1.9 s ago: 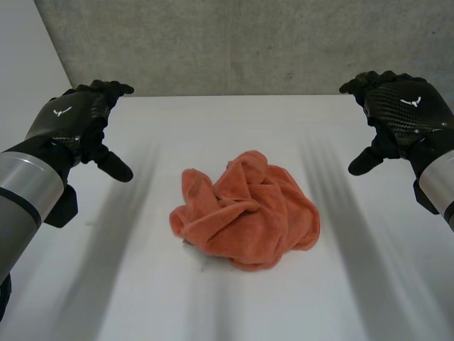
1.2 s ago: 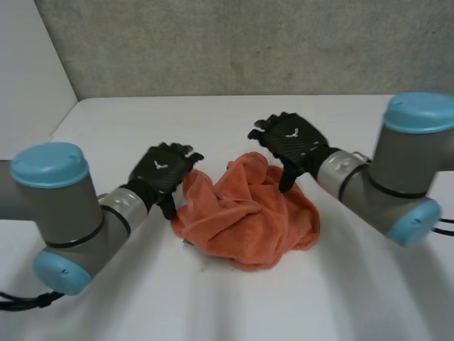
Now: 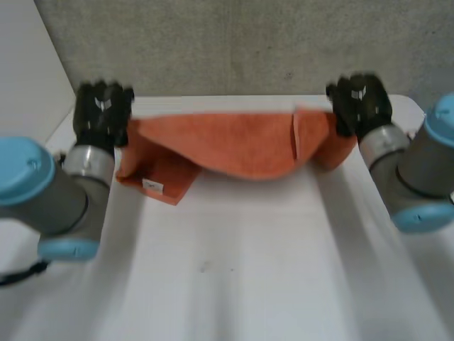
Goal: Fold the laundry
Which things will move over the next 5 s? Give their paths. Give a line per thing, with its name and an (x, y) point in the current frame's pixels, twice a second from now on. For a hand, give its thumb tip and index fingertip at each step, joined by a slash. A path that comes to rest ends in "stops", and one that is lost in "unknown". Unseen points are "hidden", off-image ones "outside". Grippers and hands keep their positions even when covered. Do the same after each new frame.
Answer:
orange towel: (231, 148) (252, 199) (252, 199) (252, 199) (252, 199) (252, 199) (253, 197) (255, 194) (257, 191) (257, 189) (253, 192)
left hand: (123, 141)/(131, 99) (129, 232)/(144, 186) (128, 234)/(145, 187) (128, 234)/(146, 187) (128, 234)/(146, 188) (128, 234)/(146, 188) (128, 235)/(146, 188) (128, 236)/(146, 188) (127, 238)/(144, 189) (117, 235)/(133, 188) (99, 227)/(112, 192)
right hand: (342, 133)/(330, 98) (362, 200)/(336, 151) (330, 225)/(293, 190) (335, 227)/(298, 195) (338, 229)/(301, 198) (338, 232)/(300, 200) (344, 233)/(309, 201) (359, 224)/(329, 197) (372, 208)/(355, 186) (379, 205)/(372, 187) (375, 212)/(367, 193)

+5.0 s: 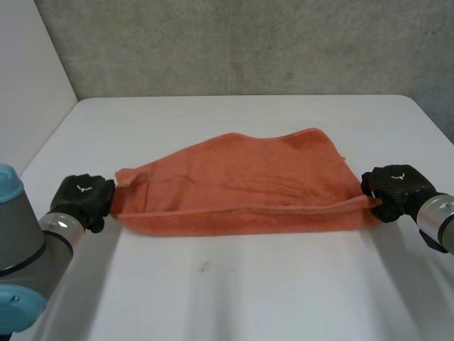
orange towel: (253, 192) (253, 192) (253, 192) (254, 190) (256, 185) (234, 199) (207, 138) (200, 90) (224, 178) (224, 186) (224, 187)
left hand: (99, 227)/(112, 192) (118, 220)/(135, 180) (135, 215)/(168, 186) (132, 209)/(158, 189) (121, 189)/(134, 175) (88, 178)/(103, 157) (47, 109)/(59, 88) (47, 92)/(54, 74) (94, 219)/(105, 189) (91, 237)/(103, 199) (89, 241)/(103, 204)
right hand: (375, 212)/(367, 193) (375, 215)/(365, 195) (373, 216)/(364, 196) (373, 215)/(364, 195) (376, 202)/(370, 183) (379, 172)/(371, 154) (380, 154)/(372, 137) outside (375, 200)/(367, 183) (389, 206)/(381, 190) (387, 208)/(378, 192)

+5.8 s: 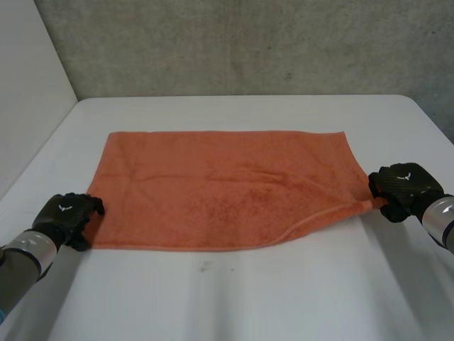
orange towel: (224, 188) (224, 188) (225, 187) (230, 188) (236, 211) (245, 198) (247, 182) (244, 182) stops
left hand: (86, 247)/(102, 212) (85, 240)/(100, 203) (84, 231)/(97, 196) (75, 226)/(86, 208) (54, 249)/(65, 232) (89, 188)/(99, 171) (105, 158)/(113, 139) (110, 144)/(124, 102) (114, 152)/(129, 112) (118, 172)/(129, 155) (117, 182)/(138, 132)
right hand: (384, 210)/(375, 195) (383, 211)/(374, 196) (383, 211)/(373, 196) (388, 224)/(378, 209) (416, 267)/(399, 250) (395, 206)/(386, 189) (383, 170)/(378, 152) (393, 144)/(392, 97) (377, 151)/(376, 108) (343, 180)/(336, 167) (359, 191)/(345, 145)

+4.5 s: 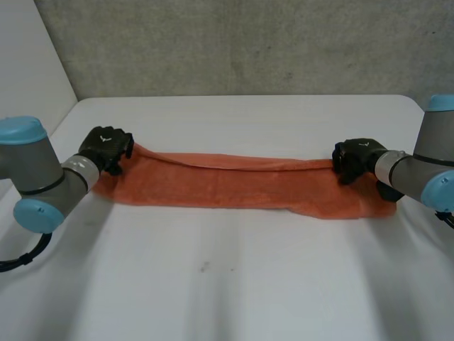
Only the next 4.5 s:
orange towel: (243, 184) (243, 181) (250, 181) (286, 186) (304, 193) (275, 195) (275, 195) (277, 195) (270, 198) (263, 200)
left hand: (118, 172)/(129, 155) (117, 182)/(138, 132) (105, 192)/(127, 140) (97, 200)/(119, 145) (97, 204)/(121, 145) (136, 204)/(162, 144) (214, 205)/(238, 145) (199, 217)/(218, 158) (204, 199)/(221, 135) (210, 181)/(225, 113)
right hand: (343, 180)/(336, 167) (359, 191)/(345, 145) (390, 205)/(376, 168) (425, 174)/(414, 150) (356, 169)/(335, 141) (258, 221)/(232, 190) (341, 227)/(328, 185) (353, 223)/(345, 205) (321, 207)/(309, 169) (289, 190)/(273, 134)

